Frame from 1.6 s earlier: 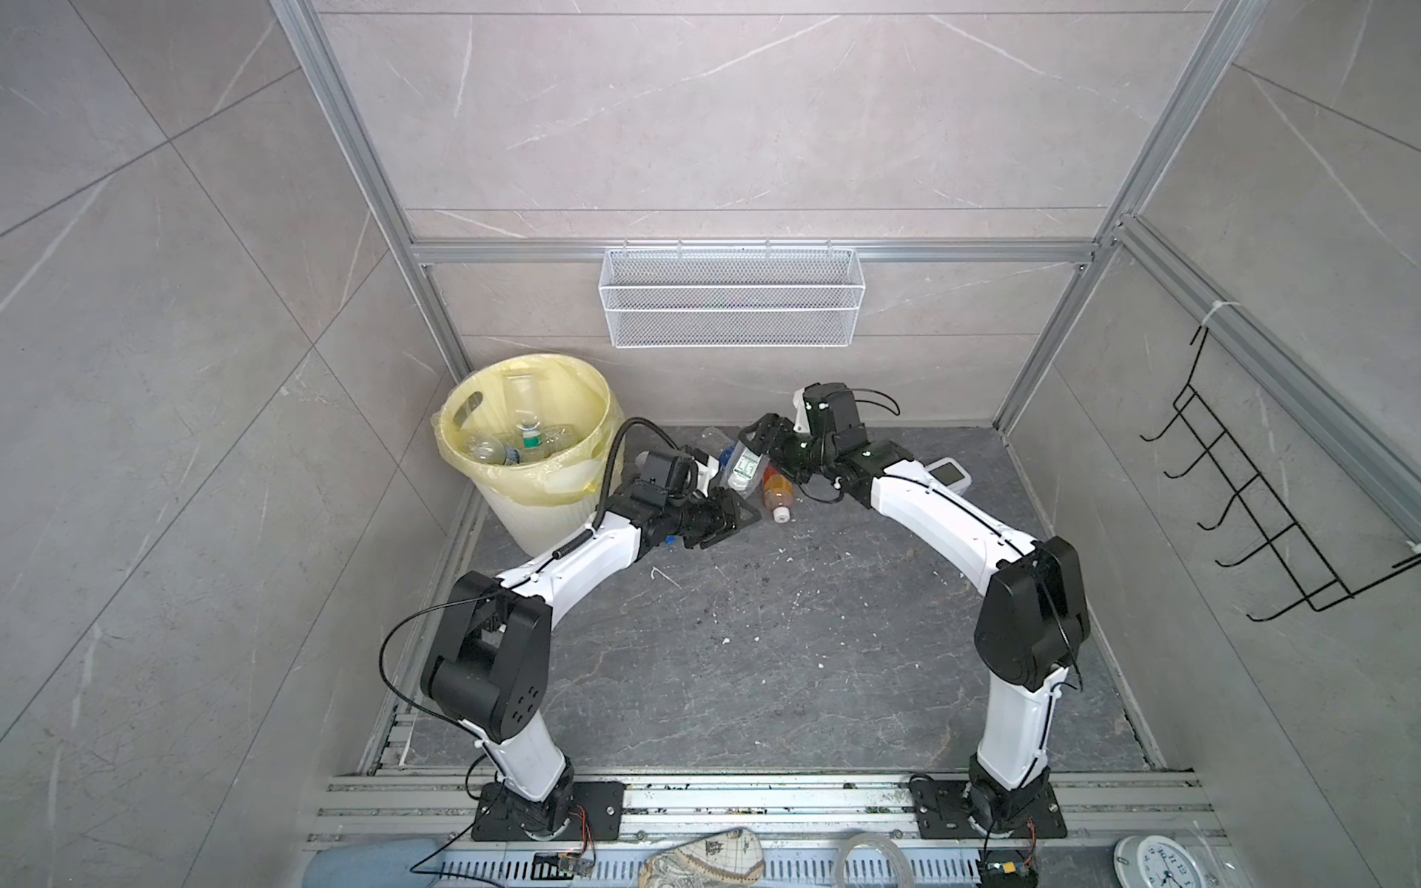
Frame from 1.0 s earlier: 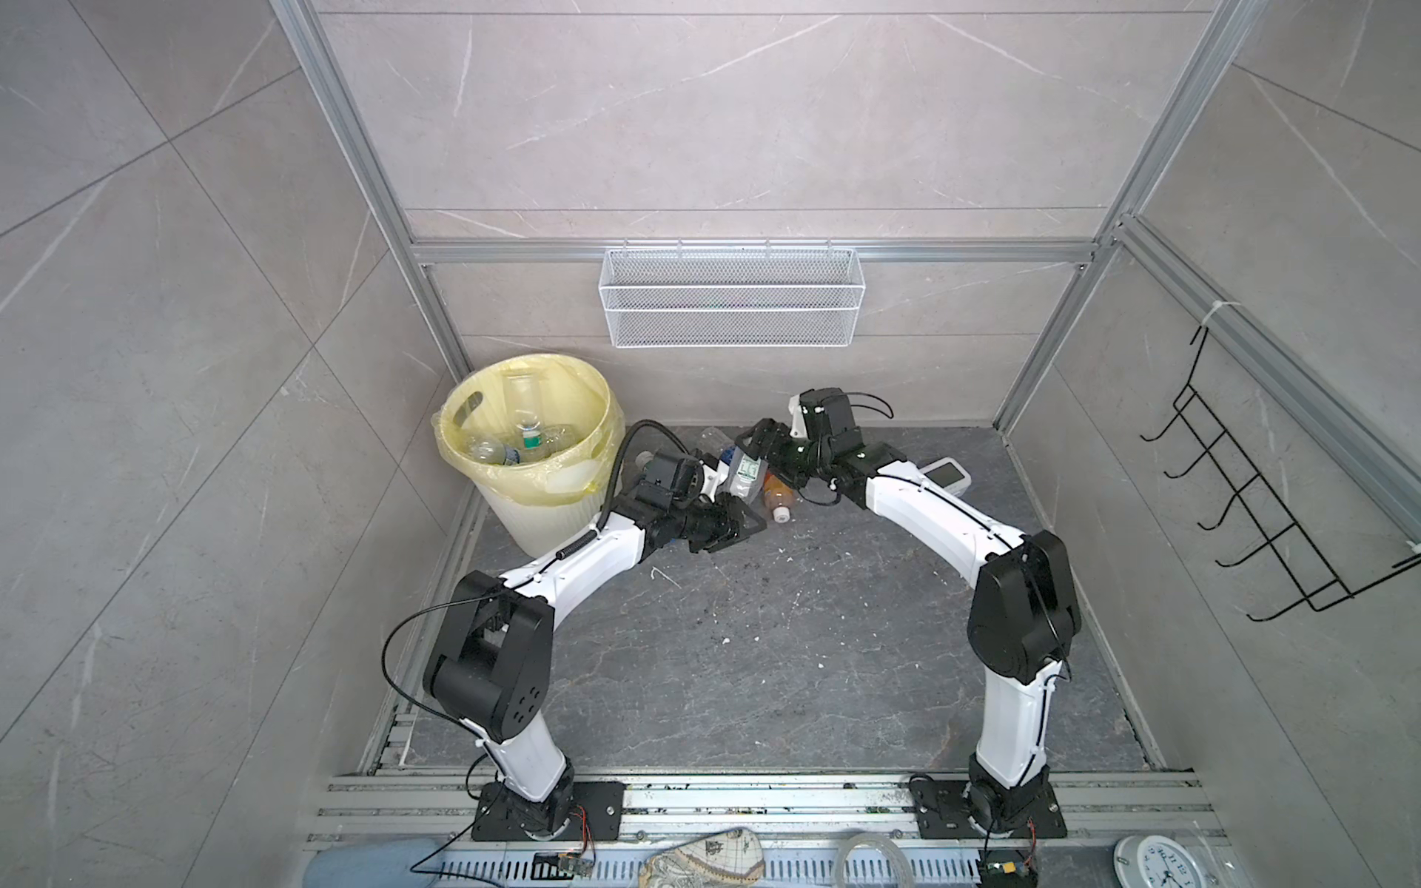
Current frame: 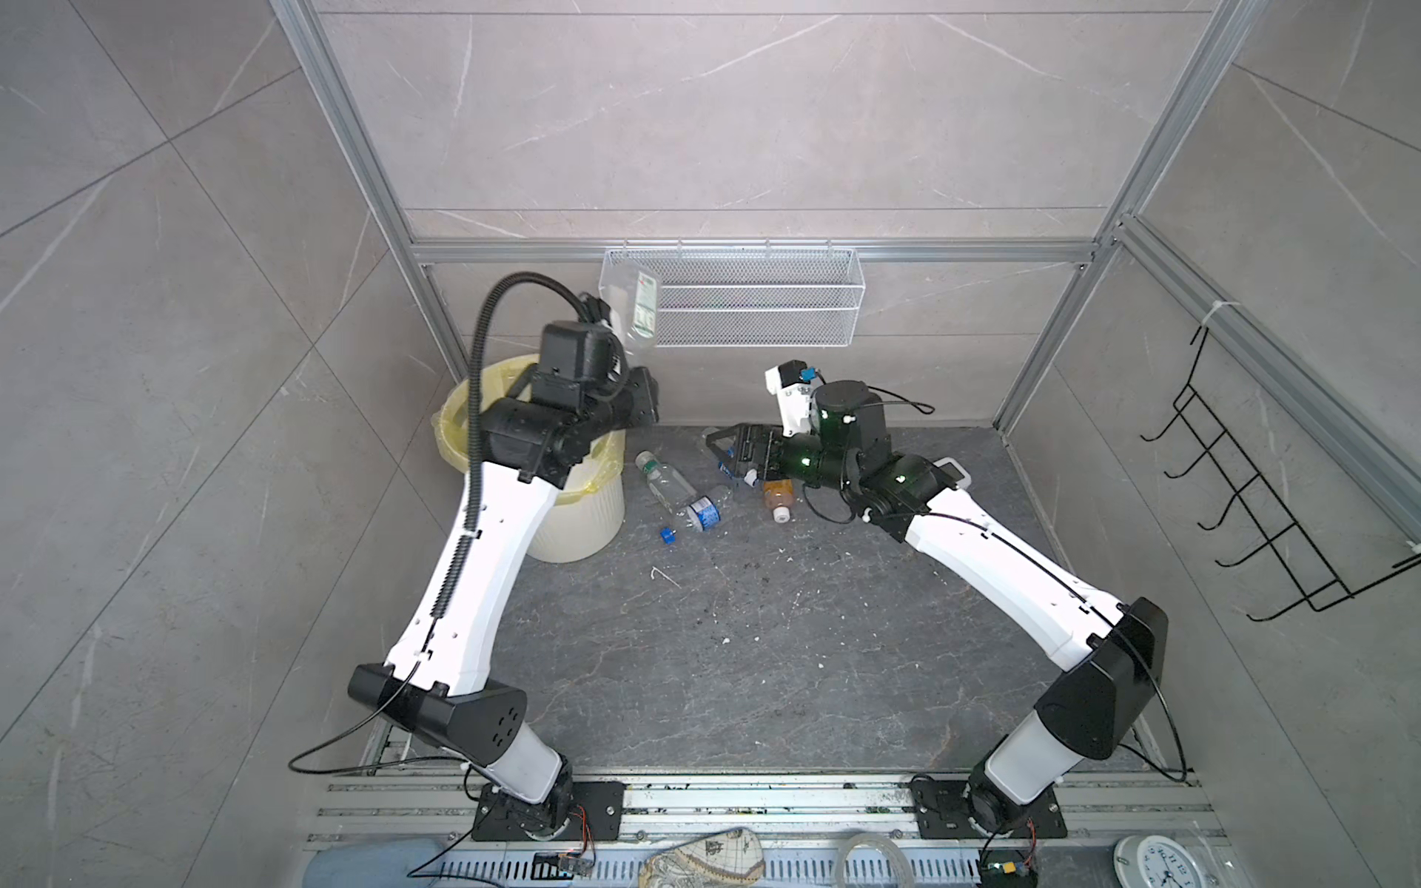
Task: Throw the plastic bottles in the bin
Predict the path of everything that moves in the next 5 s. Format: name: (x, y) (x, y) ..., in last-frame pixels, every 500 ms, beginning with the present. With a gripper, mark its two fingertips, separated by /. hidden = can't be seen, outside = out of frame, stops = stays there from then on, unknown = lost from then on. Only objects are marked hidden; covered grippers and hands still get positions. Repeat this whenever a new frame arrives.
clear bottle with white label: (637, 315) hidden hidden hidden (571, 428) stops
orange bottle with red label: (777, 491) (777, 491) (777, 491) (777, 491) (777, 491) (777, 491) (777, 491) (777, 489) (782, 490) (773, 495) (747, 499)
left gripper: (655, 408)/(648, 373) (646, 415)/(636, 377) (637, 421)/(624, 381) (691, 465)/(684, 428) (735, 503)/(733, 471) (741, 518)/(739, 494) (744, 519)/(737, 495) (744, 519)/(737, 497) (745, 519)/(737, 497) (743, 517)/(733, 495) (734, 513)/(723, 488)
right gripper: (706, 440)/(728, 464) (706, 449)/(729, 474) (706, 458)/(730, 484) (748, 463)/(760, 494) (777, 475)/(779, 506) (773, 496)/(773, 523) (766, 495)/(768, 520) (770, 498)/(773, 522) (778, 505)/(782, 528) (769, 519)/(781, 541) (745, 531)/(764, 553)

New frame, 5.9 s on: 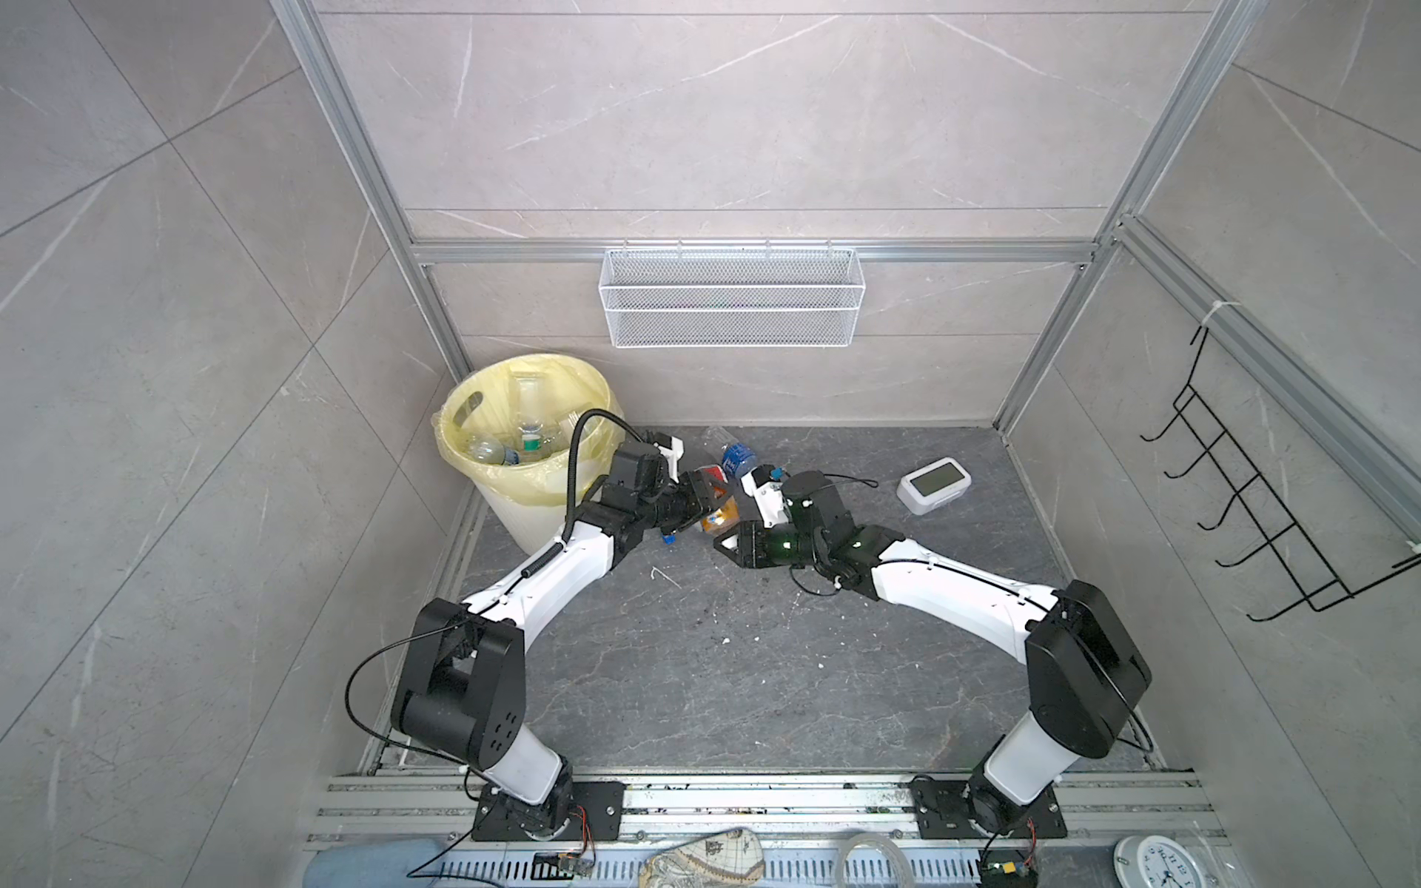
orange bottle with red label: (717, 506) (701, 503) (660, 459) (603, 387) hidden hidden hidden hidden hidden hidden hidden
left gripper: (715, 506)/(704, 471) (704, 503)/(691, 469) (671, 467)/(658, 428) (624, 410)/(610, 362) (604, 411)/(586, 367) (599, 404)/(579, 360) (681, 459)/(673, 425) (716, 493)/(712, 463) (728, 514)/(725, 484) stops
right gripper: (715, 539)/(737, 562) (710, 533)/(734, 558) (704, 509)/(730, 538) (698, 473)/(727, 506) (691, 481)/(720, 512) (690, 488)/(719, 519) (725, 471)/(745, 499) (736, 459)/(748, 486) (737, 450)/(742, 478) (728, 448)/(731, 475) (723, 452)/(727, 479)

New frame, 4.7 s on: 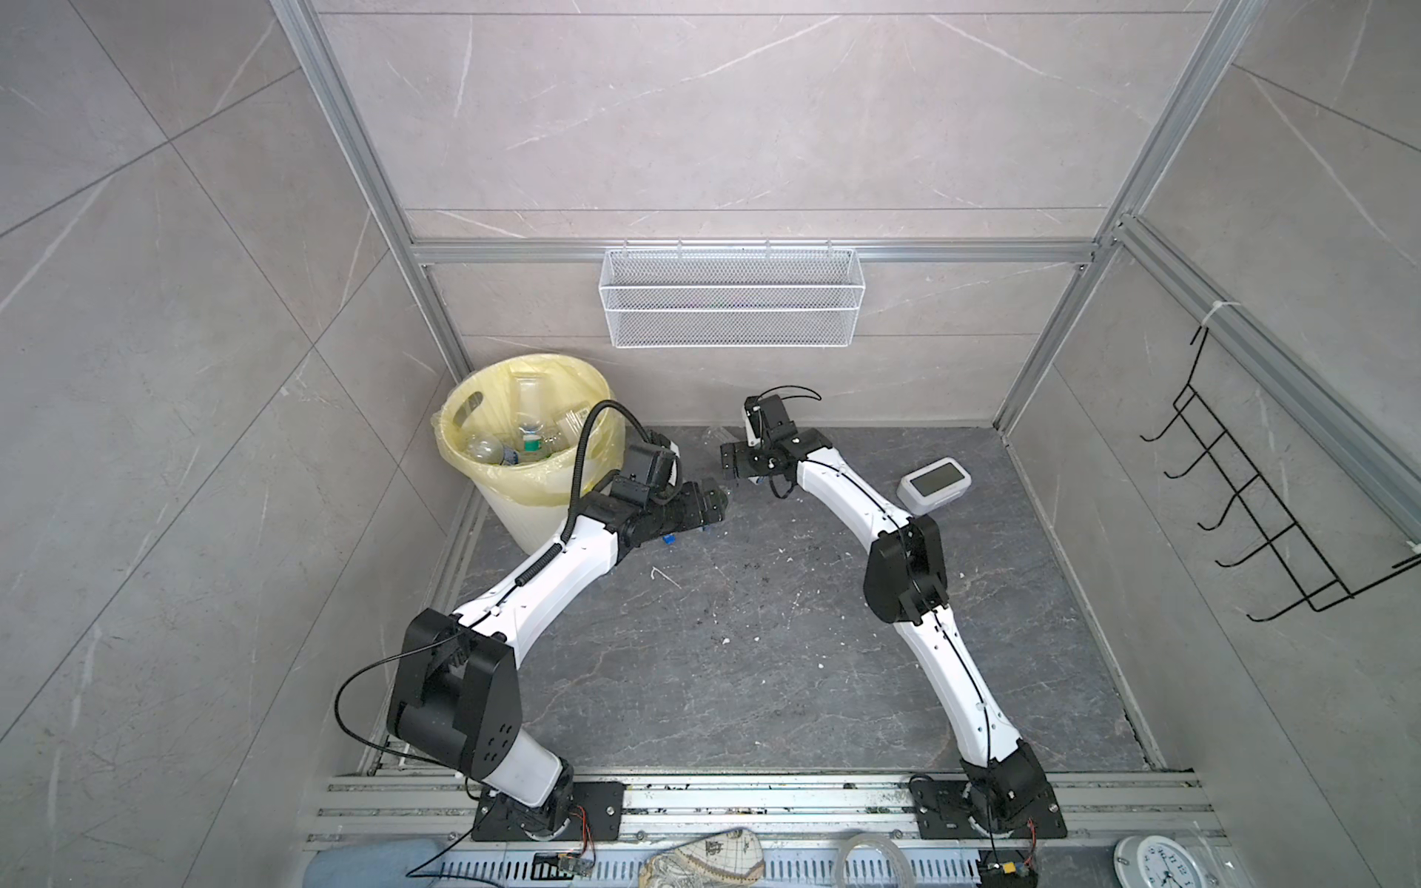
blue-label bottle with white cap: (731, 455) (731, 455) (731, 455) (731, 455) (730, 455) (729, 457) (733, 465) (738, 473) (719, 484) (697, 499) (697, 497)
left gripper: (726, 517)/(722, 491) (722, 515)/(713, 486) (721, 512)/(709, 483) (718, 507)/(702, 478) (714, 502)/(697, 473) (713, 504)/(695, 473) (713, 503)/(695, 472) (712, 502)/(694, 471) (706, 502)/(686, 473) (695, 497)/(679, 462) (690, 497)/(677, 466)
right gripper: (722, 448)/(726, 475) (724, 455)/(728, 482) (724, 459)/(731, 485) (726, 465)/(736, 489) (729, 469)/(740, 491) (731, 473)/(743, 495) (738, 485)/(749, 507) (747, 501)/(759, 524) (728, 522)/(744, 544) (704, 537)/(724, 559) (704, 537)/(724, 559)

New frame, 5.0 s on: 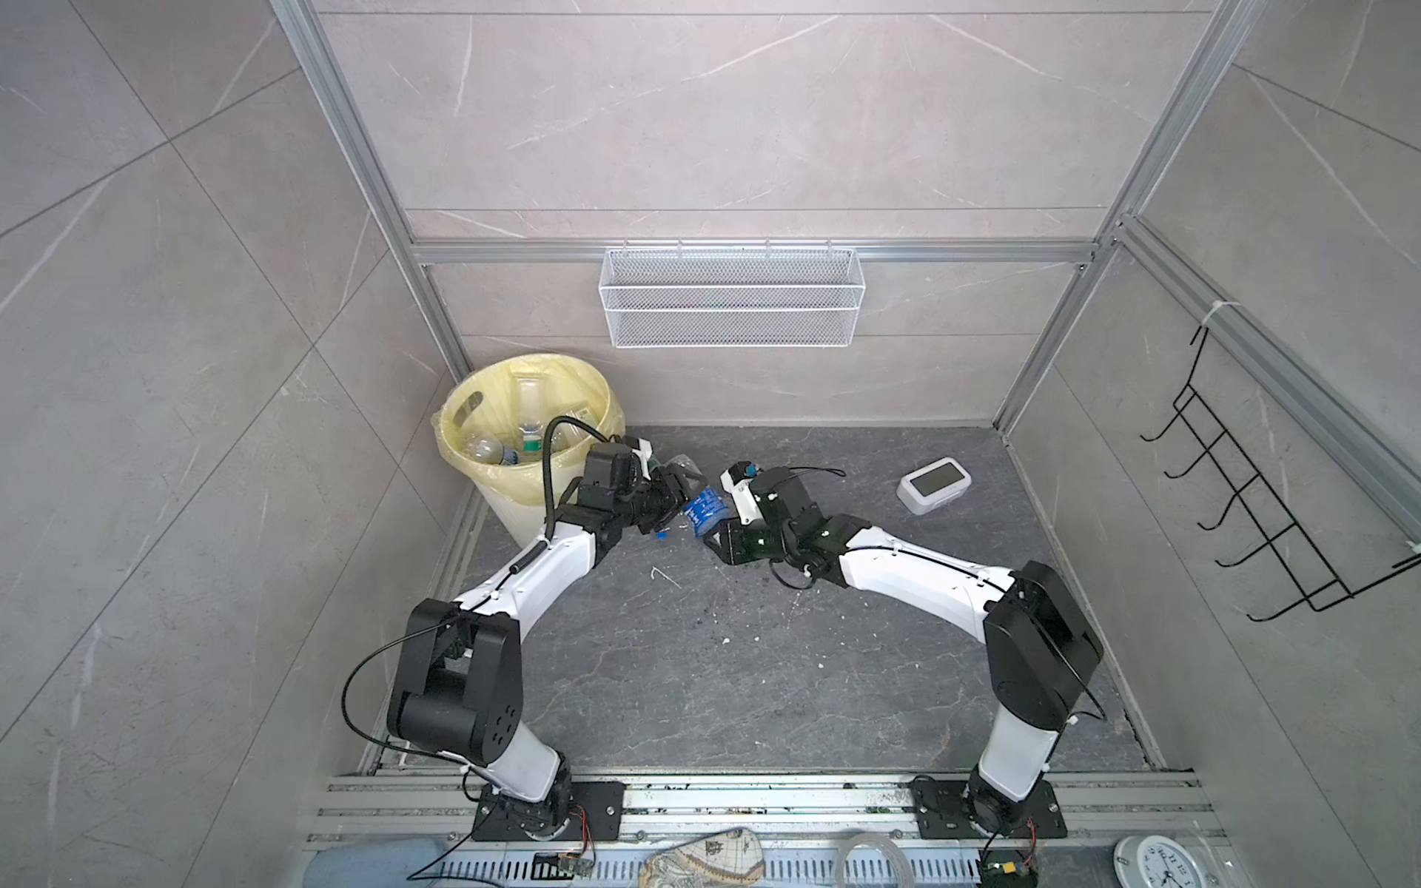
blue-label bottle with white cap: (697, 497) (695, 493) (686, 486) (639, 426) (544, 337) (548, 431) (551, 446) stops
left gripper: (690, 497)/(677, 466) (686, 497)/(675, 464) (677, 493)/(664, 462) (642, 440)/(630, 402) (555, 373)/(540, 315) (568, 384)/(540, 342) (611, 407)/(586, 372) (710, 493)/(704, 464) (715, 522)/(706, 495) (715, 517)/(702, 491) (699, 508)/(686, 482)
right gripper: (704, 537)/(724, 559) (697, 537)/(719, 562) (690, 528)/(715, 557) (693, 508)/(722, 542) (688, 486)/(719, 522) (699, 504)/(728, 539) (712, 504)/(737, 538) (737, 493)/(753, 524) (764, 493)/(753, 524) (742, 482)/(726, 508) (728, 484)/(708, 508)

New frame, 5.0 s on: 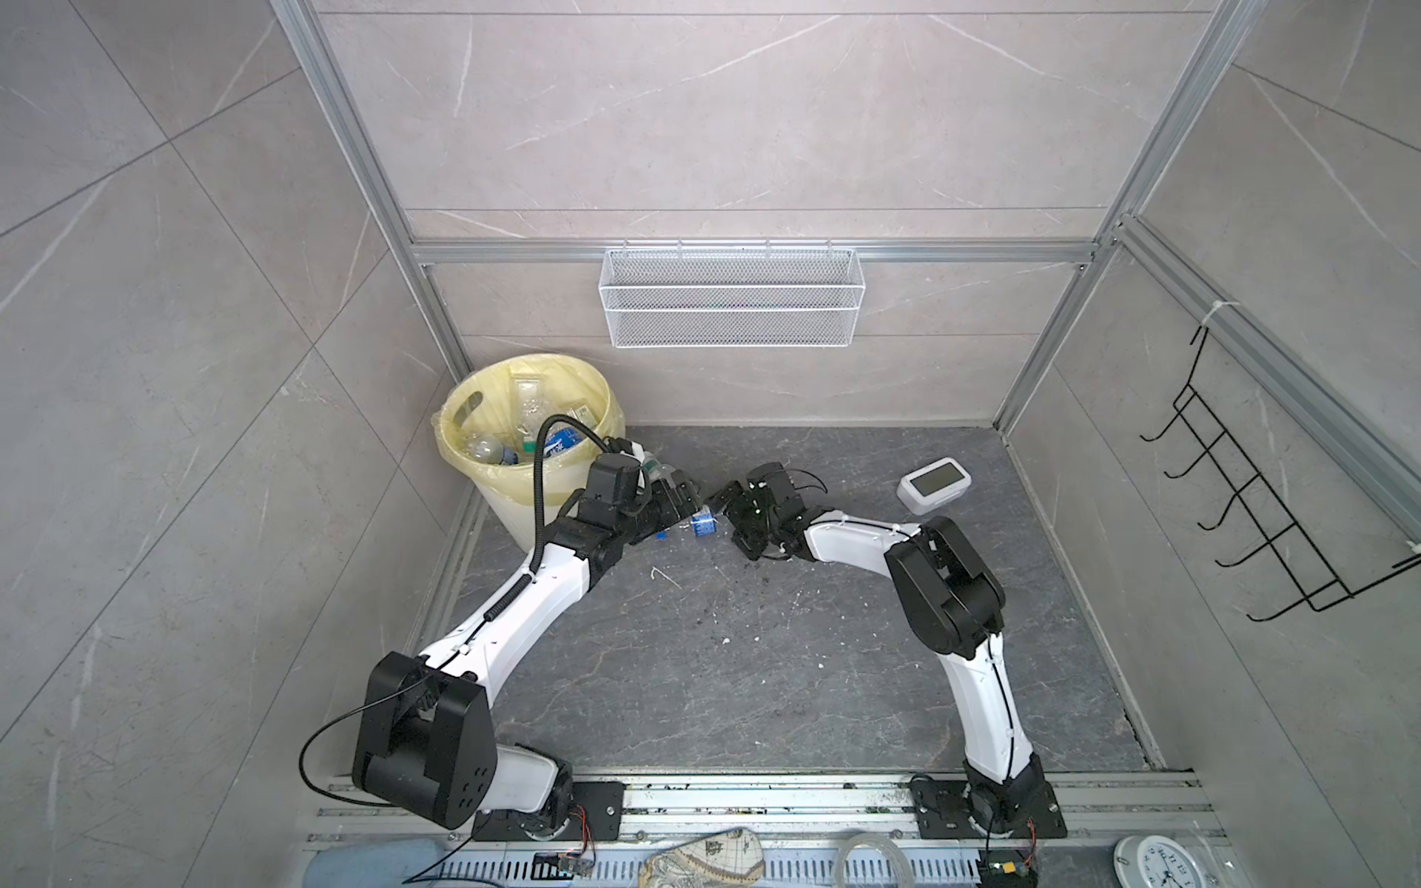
blue-label bottle with blue cap: (693, 524) (694, 523) (695, 522) (703, 522) (713, 522) (721, 506) (725, 492) (723, 482) (719, 475) stops
left gripper: (699, 508)/(686, 482) (691, 503)/(676, 478) (683, 498)/(666, 474) (684, 498)/(666, 474) (686, 499)/(668, 475) (692, 504)/(678, 478) (704, 505)/(691, 480) (720, 500)/(703, 478) (735, 493)/(713, 475) stops
right gripper: (728, 484)/(708, 508) (720, 491)/(713, 518) (712, 498)/(718, 529) (715, 499)/(727, 529) (722, 497)/(737, 526) (728, 478)/(748, 504) (729, 464)/(751, 488) (723, 456)/(746, 480) (715, 451)/(739, 473) stops

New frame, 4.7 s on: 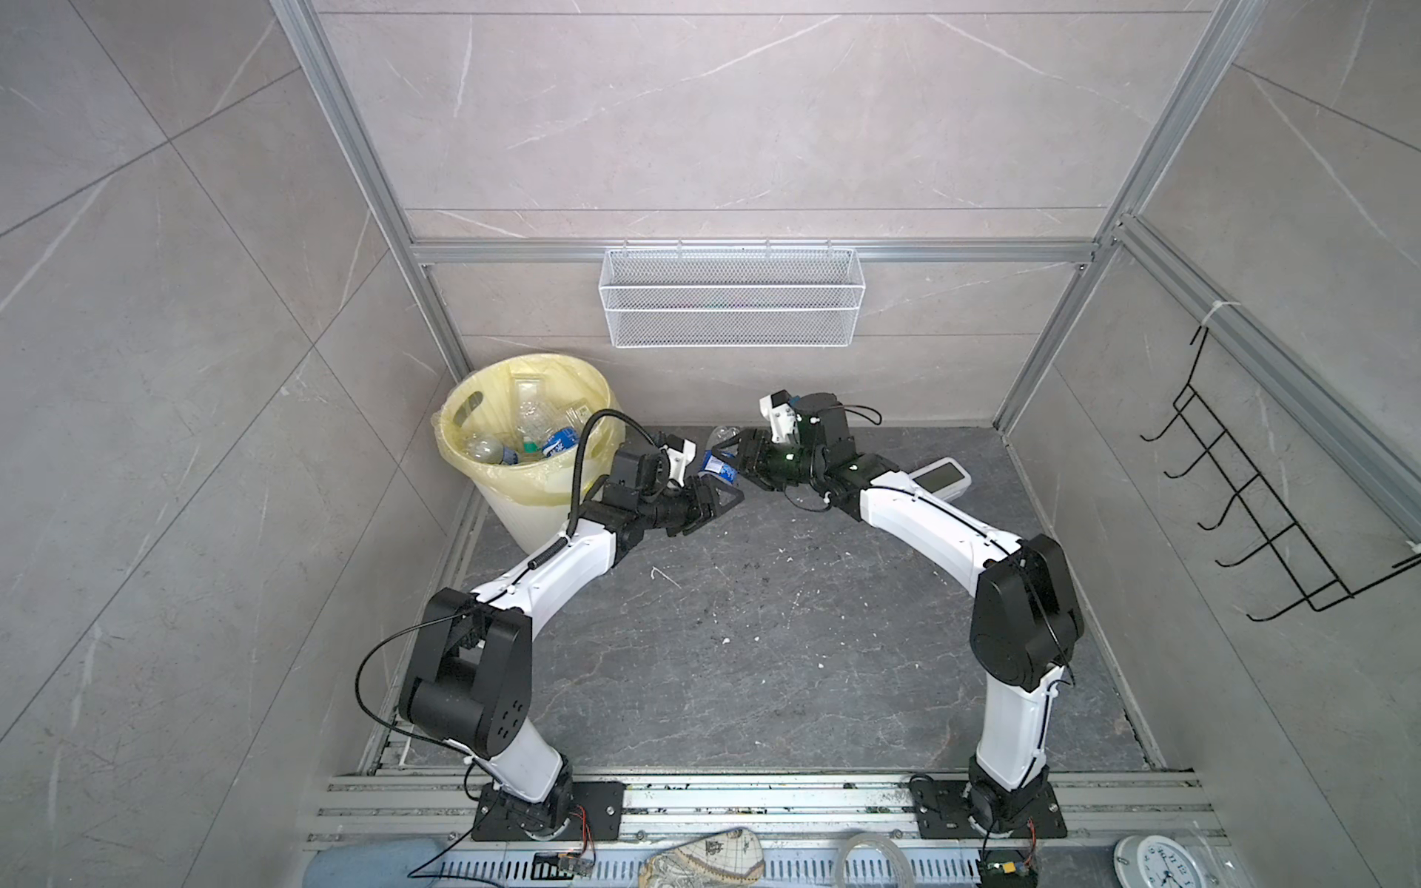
blue-label bottle with blue cap: (717, 468) (713, 471) (685, 428) (597, 344) (534, 326) (577, 402) stops
left gripper: (744, 497)/(722, 480) (740, 501)/(717, 484) (707, 478)/(692, 448) (632, 429)/(621, 380) (578, 405)/(565, 348) (600, 414)/(584, 370) (617, 436)/(597, 394) (656, 497)/(641, 471) (657, 526)/(643, 499) stops
right gripper: (713, 446)/(739, 471) (709, 450)/(735, 473) (724, 440)/(750, 466) (709, 443)/(736, 475) (688, 460)/(716, 495) (691, 468)/(719, 504) (693, 472)/(717, 505) (688, 481)/(702, 510) (668, 484)/(674, 513) stops

